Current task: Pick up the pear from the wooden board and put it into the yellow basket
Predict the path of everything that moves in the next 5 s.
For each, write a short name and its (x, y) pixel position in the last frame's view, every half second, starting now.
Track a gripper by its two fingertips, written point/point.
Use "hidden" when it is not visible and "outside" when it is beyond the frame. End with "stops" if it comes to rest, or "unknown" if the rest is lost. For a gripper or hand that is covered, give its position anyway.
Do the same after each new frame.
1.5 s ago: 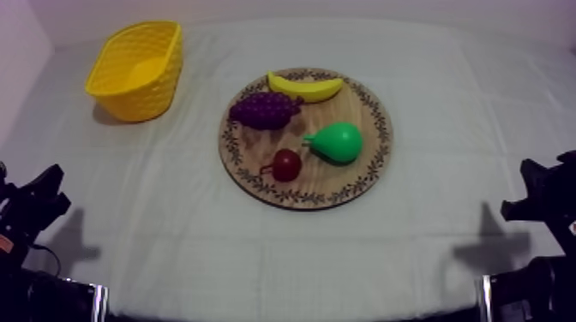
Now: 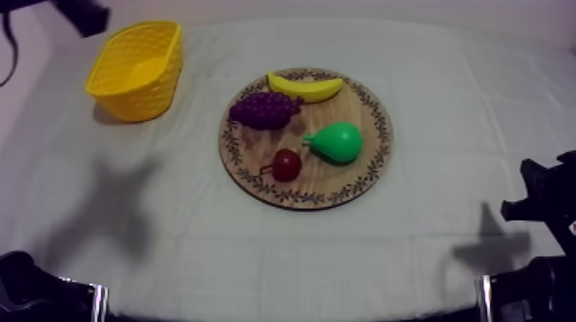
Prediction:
green toy pear: (337, 143) (337, 143) (337, 143) (337, 143) (337, 143) (331, 133) (316, 108) (269, 83) (174, 57) (120, 49) (130, 69)
robot's left gripper: outside (291, 118)/(291, 118) (274, 133)/(306, 188) (266, 116)/(308, 178) (298, 104)/(330, 158) (320, 106)/(345, 154) (323, 119)/(341, 150) (267, 38)/(293, 67) (131, 3)/(159, 19) (121, 60)/(148, 71) (133, 78)/(159, 86)

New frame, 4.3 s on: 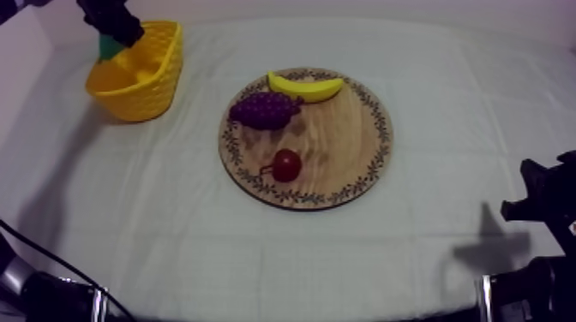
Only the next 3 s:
green toy pear: (116, 41) (126, 61) (136, 79) stops
robot's left gripper: (112, 40)/(139, 51) (131, 74)/(157, 83) (127, 74)/(156, 82) (110, 66)/(111, 66) (41, 128)/(42, 128) (48, 169)/(48, 169) (62, 170)/(62, 170)

